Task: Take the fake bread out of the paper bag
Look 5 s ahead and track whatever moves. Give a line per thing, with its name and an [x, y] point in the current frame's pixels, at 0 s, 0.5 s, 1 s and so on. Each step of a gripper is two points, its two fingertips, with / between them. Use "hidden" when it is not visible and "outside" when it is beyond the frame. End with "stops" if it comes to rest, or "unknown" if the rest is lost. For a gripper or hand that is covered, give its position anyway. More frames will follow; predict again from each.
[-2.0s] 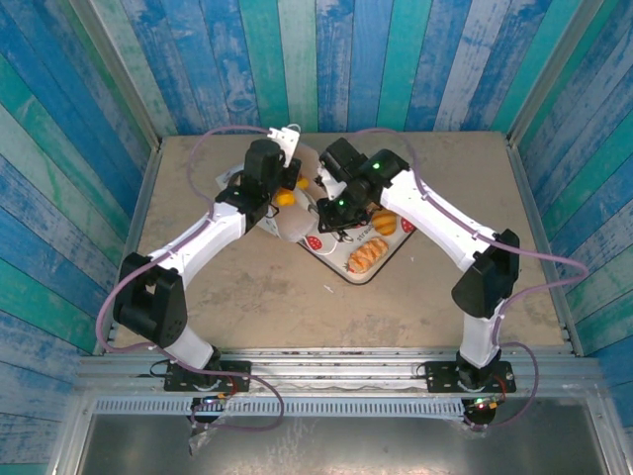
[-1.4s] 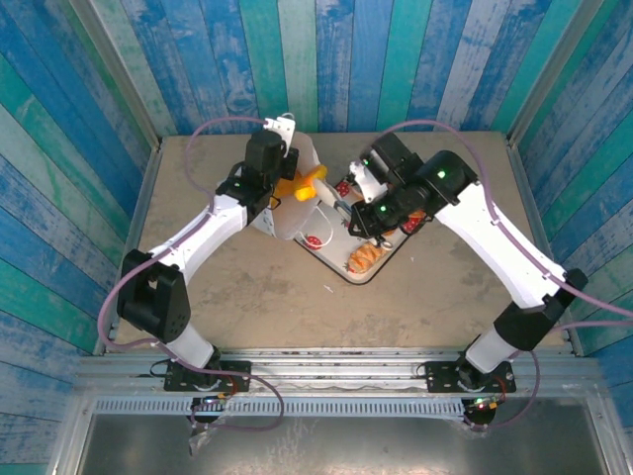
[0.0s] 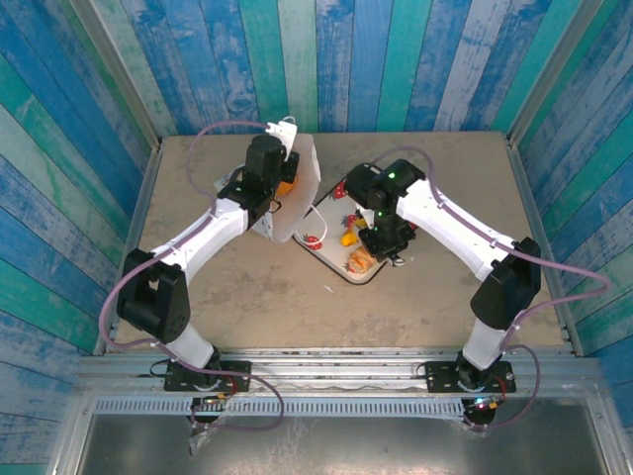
white-tipped tongs: [377, 236] [372, 238] [366, 236] [366, 226] [369, 218] [366, 211] [342, 211] [320, 212] [308, 211] [299, 214] [296, 213]
yellow ridged bread: [355, 232] [352, 237] [345, 236] [342, 233] stops
ring-shaped bread: [283, 185] [283, 185] [283, 185] [283, 185] [282, 185] [280, 186] [277, 190] [274, 196] [273, 199] hidden hidden
robot's right gripper: [380, 260]/[388, 256] [377, 263]/[385, 259] [366, 261]/[379, 255] [362, 252]/[376, 245] [367, 233]/[378, 230] [370, 226]/[383, 223] [342, 225]/[355, 223] [318, 227]/[331, 226] [307, 220]/[320, 219] [296, 225]/[309, 224] [293, 228]/[304, 227]

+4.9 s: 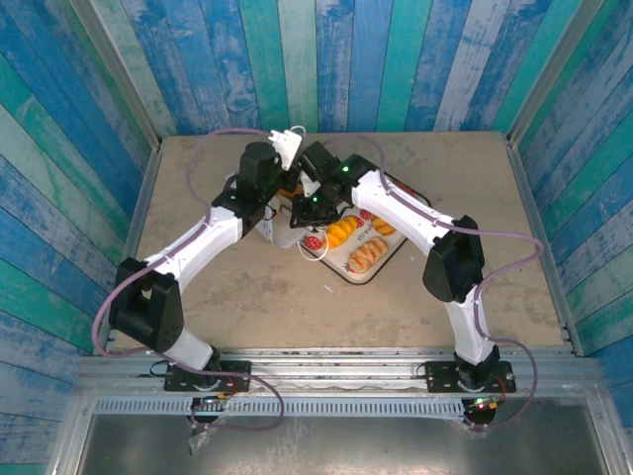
white-tipped tongs: [295, 213] [300, 214] [306, 215] [309, 217] [311, 219] [308, 212] [309, 205] [312, 204] [319, 202] [328, 206] [329, 205]
ring-shaped bread: hidden hidden [279, 205] [281, 204] [285, 204] [285, 201] [284, 198] [283, 198] [284, 198] [287, 199] [287, 193]
robot's left gripper: [294, 154]/[294, 154] [294, 155]/[294, 155] [294, 155]/[294, 155] [294, 155]/[294, 155] [294, 155]/[294, 155] [295, 158]/[295, 158] [294, 158]/[294, 158] [292, 159]/[292, 159] [285, 151]/[285, 151] stops
robot's right gripper: [292, 226]/[303, 226] [306, 233]/[317, 233] [303, 228]/[318, 229] [305, 228]/[320, 230] [309, 235]/[324, 237] [301, 231]/[315, 235] [302, 221]/[315, 224] [306, 224]/[316, 226] [315, 218]/[324, 219] [324, 225]/[333, 225] [322, 223]/[331, 223]

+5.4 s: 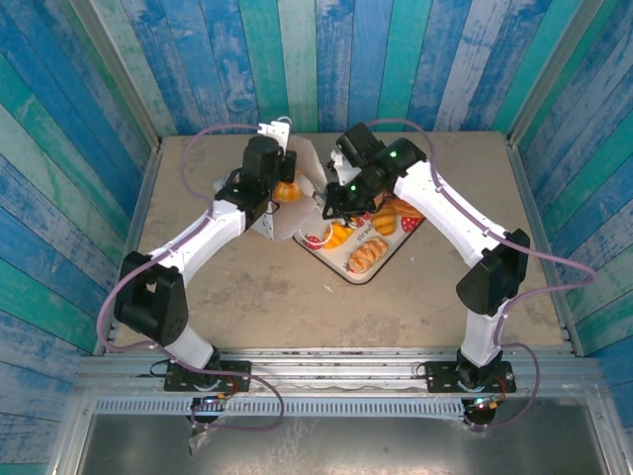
white paper bag: [274, 188] [274, 184] [268, 181] [265, 180] [262, 179] stops
white-tipped tongs: [329, 204] [342, 207] [352, 206] [382, 202] [380, 205] [379, 206] [377, 207] [375, 208] [376, 208] [377, 209] [382, 205]
ring-shaped bread: [287, 189] [296, 189] [305, 185] [339, 175] [345, 184] [346, 189] [345, 192] [343, 195] [345, 198] [346, 202] [346, 203]
long baguette loaf: [277, 181] [269, 181] [265, 180] [261, 179] hidden hidden hidden hidden hidden hidden [265, 189]
robot's left gripper: [283, 147]/[283, 147] [284, 144]/[284, 144] [281, 146]/[281, 146] [279, 147]/[279, 147] [273, 148]/[273, 148] stops
robot's right gripper: [325, 217]/[333, 216] [336, 223]/[344, 222] [345, 222]/[354, 221] [373, 217]/[382, 217] [382, 223]/[391, 224] [369, 224]/[377, 224] [364, 226]/[371, 226] [371, 224]/[379, 225] [376, 228]/[384, 229] [376, 227]/[384, 227] [376, 222]/[387, 223]

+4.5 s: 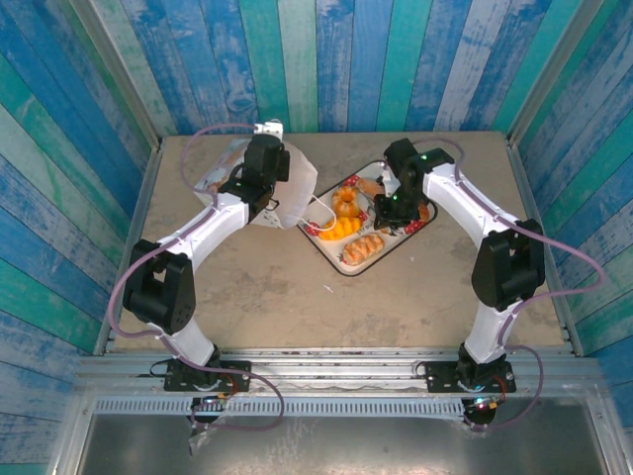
white paper bag: [258, 181] [262, 184] [264, 187] [263, 191] [262, 195] [260, 197] [258, 198] [256, 196] [255, 194] [256, 196] [258, 200]
white-tipped tongs: [377, 209] [382, 205] [354, 201] [321, 208] [304, 217] [292, 219] [282, 218] [276, 214] [276, 213] [284, 215] [295, 215]
robot's left gripper: [271, 151]/[271, 151] [269, 149]/[269, 149] [274, 151]/[274, 151] [276, 156]/[276, 156] [277, 163]/[277, 163] [277, 164]/[277, 164] [278, 171]/[278, 171] [279, 175]/[279, 175] [277, 175]/[277, 175] [275, 172]/[275, 172] [273, 166]/[273, 166]
robot's right gripper: [376, 227]/[384, 228] [376, 222]/[387, 223] [355, 207]/[365, 207] [315, 223]/[327, 222] [303, 231]/[315, 232] [293, 232]/[307, 233] [283, 234]/[297, 238] [274, 228]/[287, 233] [274, 227]/[284, 231] [284, 227]/[293, 230] [296, 229]/[305, 231]

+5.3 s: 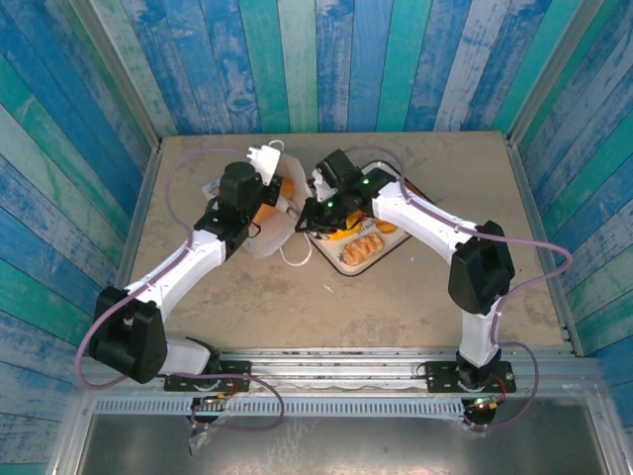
white-tipped tongs: [302, 216] [314, 211] [326, 207] [353, 203] [379, 199] [391, 205] [394, 217] [394, 222] [389, 217] [386, 214] [385, 214]
long baguette loaf: [273, 200] [277, 194] [282, 188] [309, 181] [336, 173] [350, 183] [356, 205] [358, 219] [356, 219] stops
robot's left gripper: [270, 165]/[270, 165] [264, 159]/[264, 159] stops
robot's right gripper: [297, 230]/[305, 231] [308, 230]/[316, 230] [321, 222]/[329, 222] [332, 225]/[340, 224] [370, 214]/[379, 214] [402, 227]/[410, 228] [396, 238]/[404, 239] [395, 236]/[403, 238] [387, 229]/[399, 231] [384, 227]/[393, 229] [382, 233]/[392, 235]

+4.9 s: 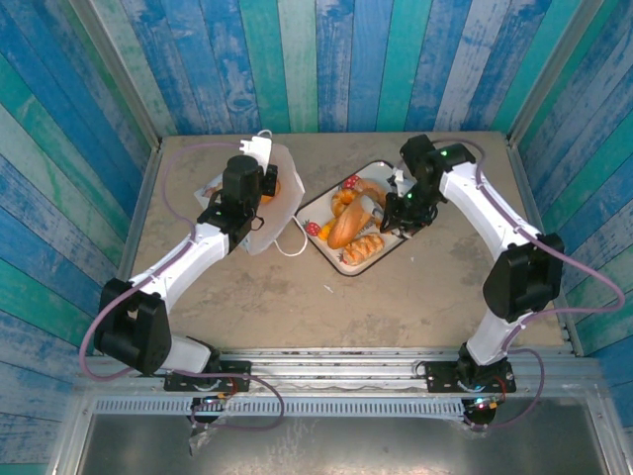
white paper bag: [253, 196] [255, 197] [258, 197] [259, 202] [260, 206] [260, 209] [257, 209] [254, 208] [253, 206] [253, 203] [252, 200]
white-tipped tongs: [384, 216] [389, 207] [394, 199] [373, 208] [352, 217] [333, 222] [313, 221] [301, 217] [297, 211] [292, 208] [289, 203]
round orange bun: [265, 188] [268, 188] [271, 188] [275, 189] [278, 191] [281, 192] [276, 193] [271, 192] hidden hidden hidden
robot's left gripper: [261, 157]/[261, 157] [262, 156]/[262, 156] [266, 157]/[266, 157] [271, 162]/[271, 162] [271, 167]/[271, 167] [269, 168]/[269, 168] [267, 169]/[267, 169] [266, 170]/[266, 170] [268, 173]/[268, 173] [274, 177]/[274, 177] [278, 175]/[278, 175]
robot's right gripper: [381, 231]/[391, 232] [384, 222]/[396, 224] [390, 214]/[402, 216] [343, 224]/[354, 222] [352, 231]/[364, 228] [337, 239]/[348, 235] [317, 241]/[329, 237] [303, 232]/[315, 230] [295, 225]/[307, 224] [294, 222]/[306, 222] [290, 216]/[302, 216]

